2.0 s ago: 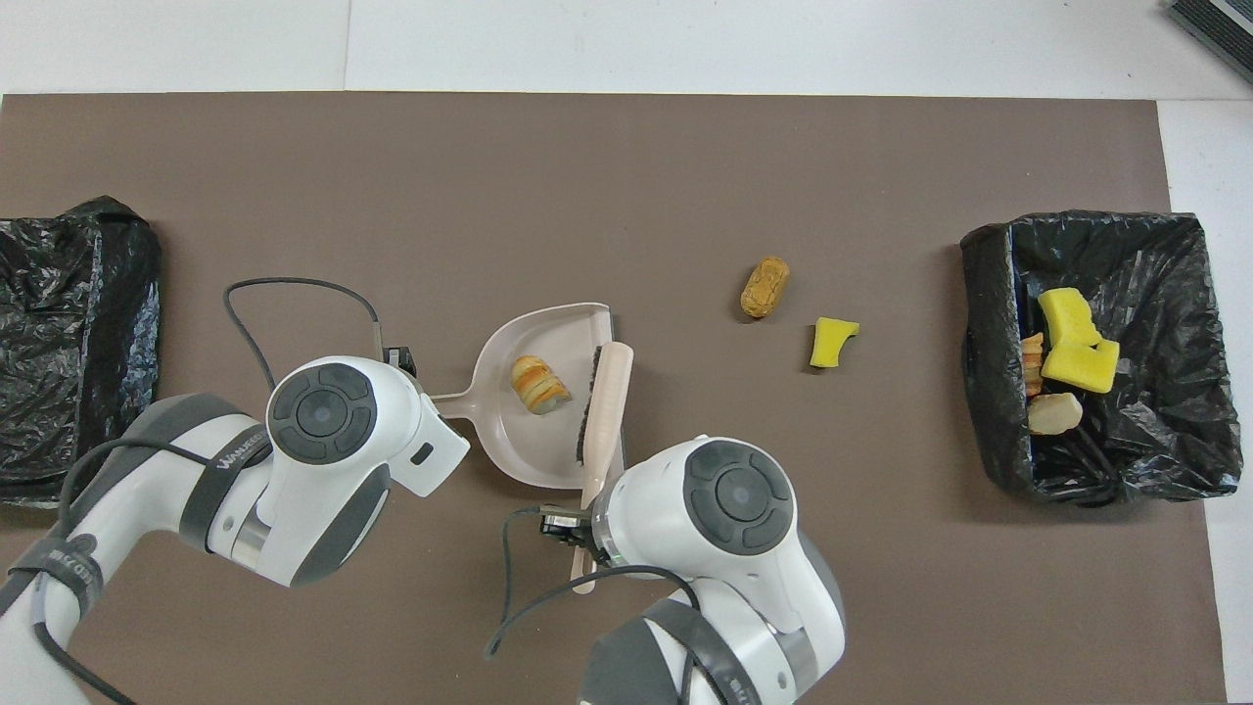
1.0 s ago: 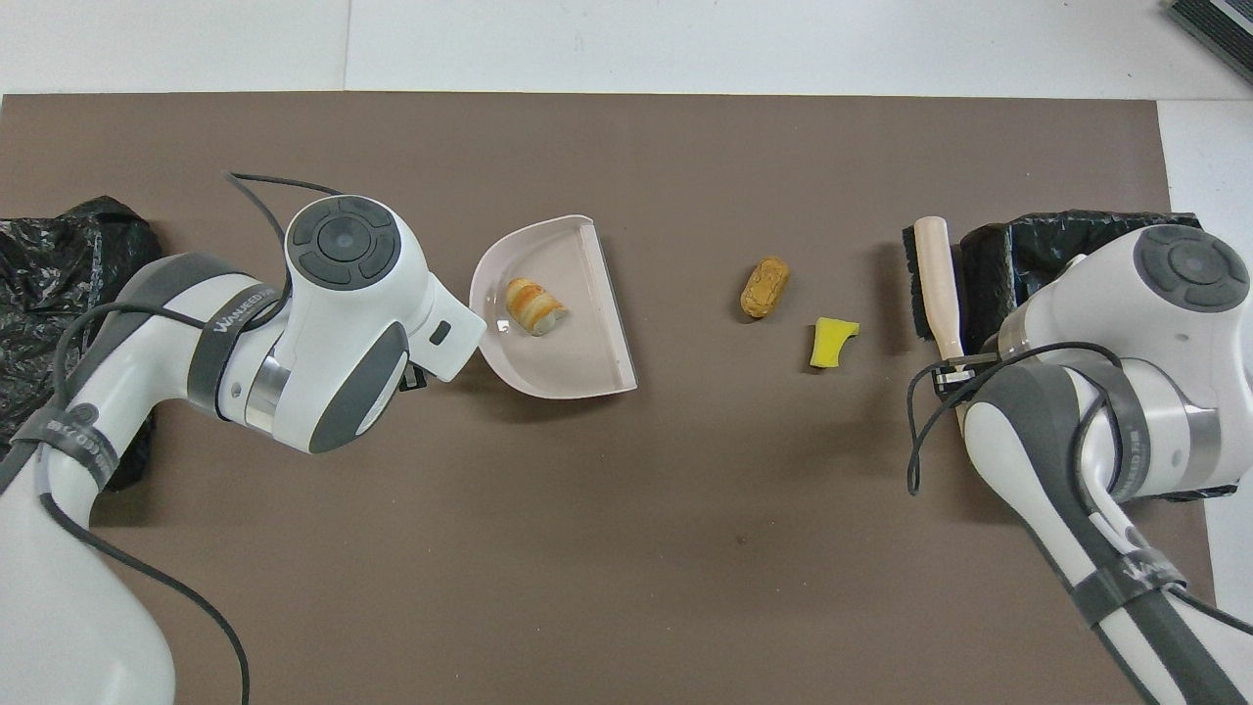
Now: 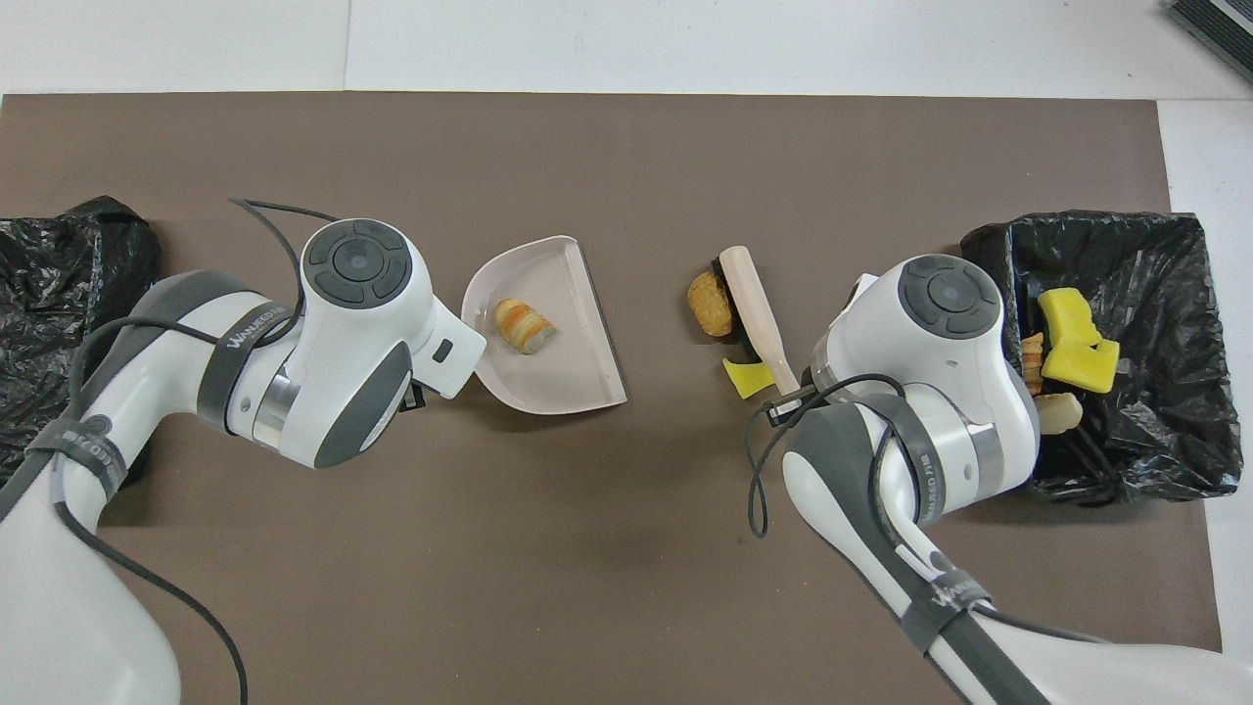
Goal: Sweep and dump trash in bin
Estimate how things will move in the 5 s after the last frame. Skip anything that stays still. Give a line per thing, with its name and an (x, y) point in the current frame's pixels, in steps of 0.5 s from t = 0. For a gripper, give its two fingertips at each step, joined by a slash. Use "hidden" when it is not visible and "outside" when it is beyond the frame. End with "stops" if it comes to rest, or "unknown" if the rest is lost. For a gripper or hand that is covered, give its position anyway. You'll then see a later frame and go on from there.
beige dustpan: (525, 333) (529, 348) (534, 355) (535, 364) (520, 375) (532, 422) (526, 391) (522, 372) (498, 353) (402, 312) (213, 311)
beige hand brush: (771, 354) (712, 383) (645, 413) (714, 433) (757, 461) (696, 489) (656, 473) (644, 460) (656, 482) (626, 560) (586, 613)
striped croissant piece: (523, 325) (527, 340) (527, 347) (524, 353) (505, 362) (517, 410) (516, 380) (513, 362) (488, 344) (396, 304) (219, 298)
brown nugget: (711, 304) (653, 332) (582, 359) (552, 400) (529, 418) (548, 463) (533, 439) (522, 424) (495, 407) (399, 373) (215, 373)
small yellow sponge piece: (750, 376) (712, 401) (680, 406) (673, 414) (673, 415) (652, 415) (592, 395) (554, 383) (528, 364) (438, 324) (257, 322)
robot's left gripper: (408, 375)/(402, 350) (419, 398)/(412, 373) (436, 401)/(429, 377) (428, 401)/(423, 377) (388, 431)/(384, 405) (415, 470)/(409, 444) (426, 438)/(419, 413) (401, 413)/(396, 389) (350, 374)/(345, 348) (189, 337)/(186, 307) (18, 341)/(17, 311)
robot's right gripper: (808, 411)/(790, 418) (711, 454)/(692, 459) (641, 501)/(621, 505) (745, 498)/(724, 502) (791, 553)/(771, 555) (708, 562)/(688, 564) (644, 563)/(623, 566) (680, 535)/(659, 536) (682, 583)/(660, 584) (612, 685)/(590, 685) (593, 696)/(572, 697)

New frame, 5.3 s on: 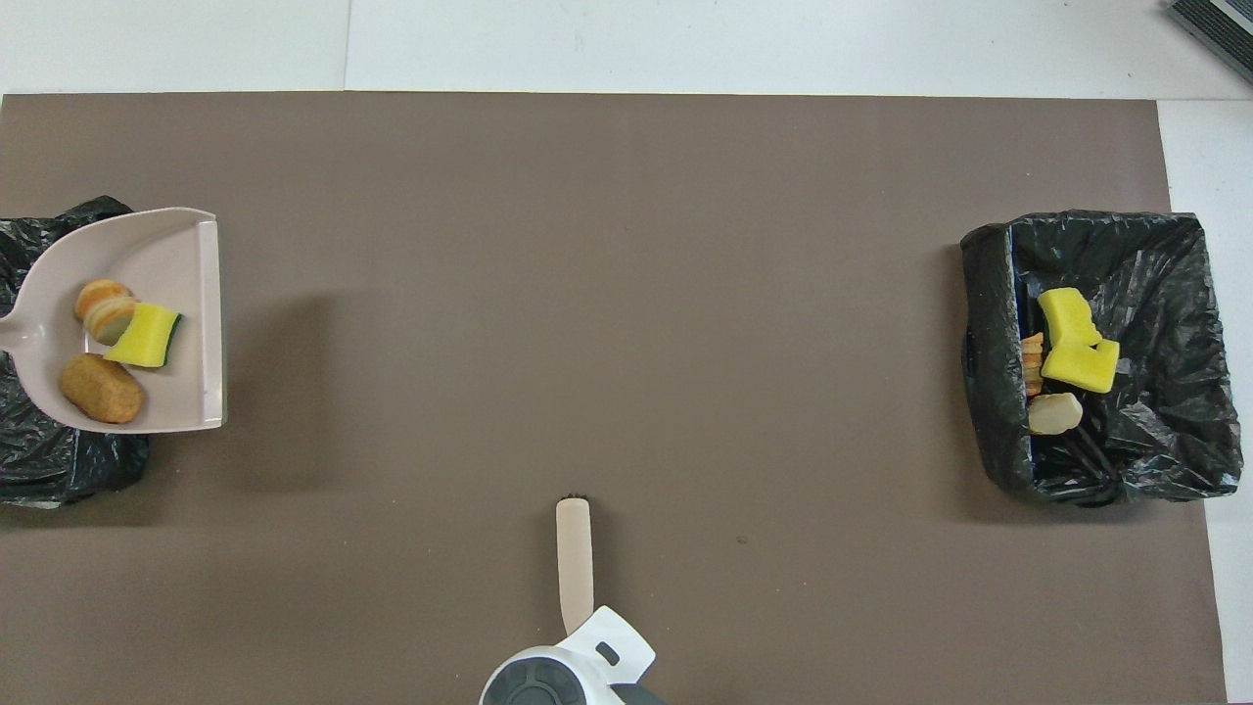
beige dustpan: (94, 327) (40, 360) (0, 400) hidden hidden hidden (82, 319) (277, 282) (390, 242) (493, 241) (541, 269)
striped croissant piece: (108, 309) (45, 338) hidden (0, 325) hidden hidden hidden hidden hidden hidden hidden
brown nugget: (100, 388) (33, 416) hidden (6, 415) (37, 398) stops
small yellow sponge piece: (143, 337) (78, 369) (1, 396) (6, 375) (6, 372) (6, 372) (6, 372) hidden hidden (6, 372) (6, 372)
robot's left gripper: outside outside outside outside outside outside outside (157, 316)/(151, 290) (303, 319)/(285, 299) (473, 361)/(447, 353) (547, 375)/(521, 374)
robot's right gripper: (596, 703)/outside (582, 683)/(560, 683) (593, 679)/(541, 681) (660, 580)/(575, 569) (880, 469)/(785, 448) (1052, 379)/(946, 354) (1129, 320)/(1011, 296) (1162, 343)/(1046, 318) (1159, 366)/(1042, 348) stops

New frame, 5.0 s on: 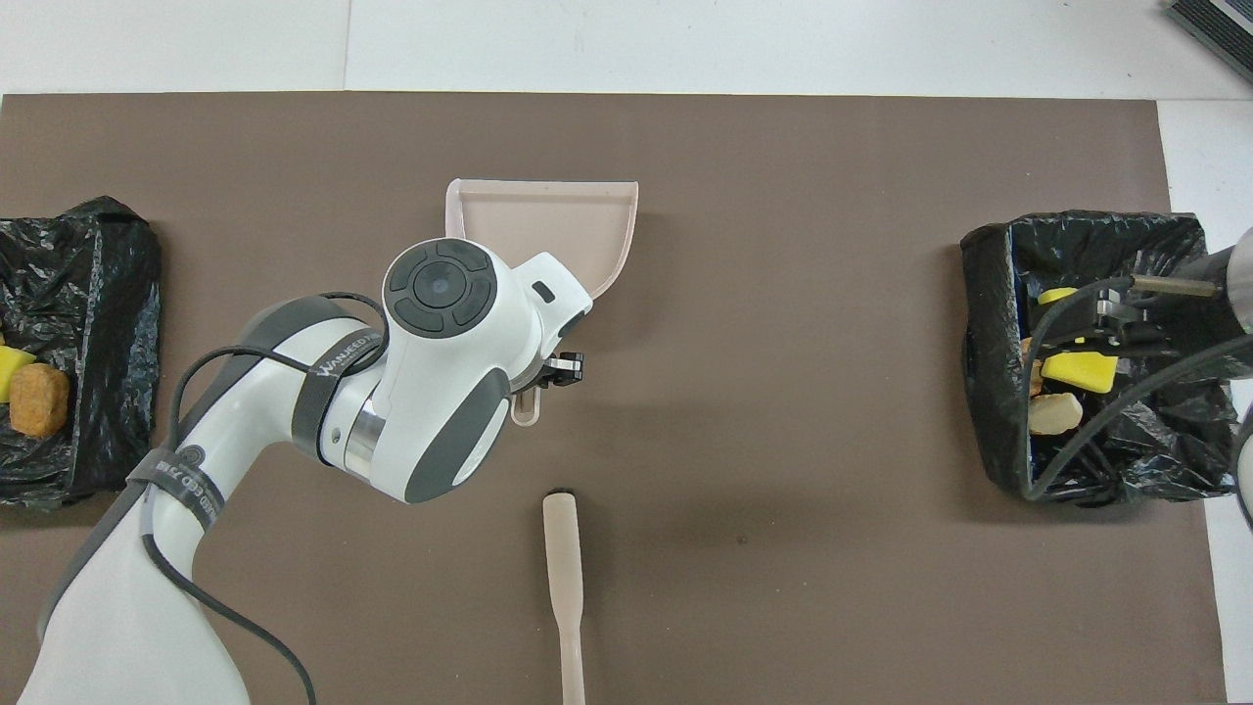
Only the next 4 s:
beige dustpan: (540, 268) (551, 280) (558, 293) stops
robot's left gripper: (546, 375)/(520, 374) (562, 393)/(537, 393) (571, 384)/(499, 387) (471, 319)/(392, 332) (319, 286)/(233, 293) (190, 303)/(89, 302) (137, 319)/(27, 311) (123, 323)/(11, 313) (115, 322)/(0, 311)

